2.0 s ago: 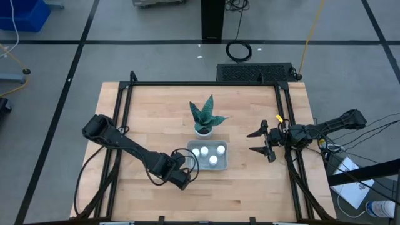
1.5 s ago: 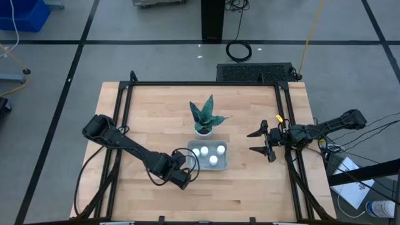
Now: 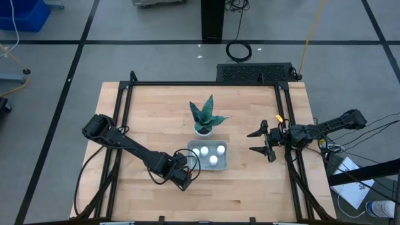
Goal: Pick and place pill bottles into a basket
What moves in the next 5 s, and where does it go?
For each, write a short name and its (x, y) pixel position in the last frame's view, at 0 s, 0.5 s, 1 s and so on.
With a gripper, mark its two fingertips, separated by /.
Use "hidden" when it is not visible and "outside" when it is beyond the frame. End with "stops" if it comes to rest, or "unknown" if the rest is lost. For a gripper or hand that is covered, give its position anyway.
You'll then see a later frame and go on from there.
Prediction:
robot's left gripper: (176, 172)/(181, 177) (176, 173)/(180, 177) (176, 174)/(180, 178) (183, 176)/(188, 181) (195, 158)/(200, 163) (197, 151)/(201, 156) (196, 157)/(200, 163) (195, 161)/(199, 167) (196, 158)/(201, 166) (199, 159)/(199, 160) (174, 138)/(174, 139)

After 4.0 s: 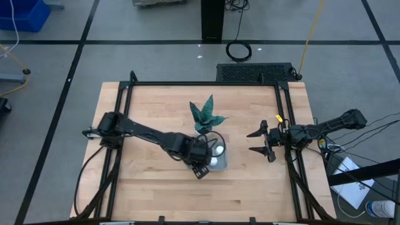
robot's left gripper: (196, 158)/(201, 166) (199, 159)/(199, 160) (174, 138)/(174, 139) (160, 132)/(160, 133) (154, 141)/(154, 142) stops

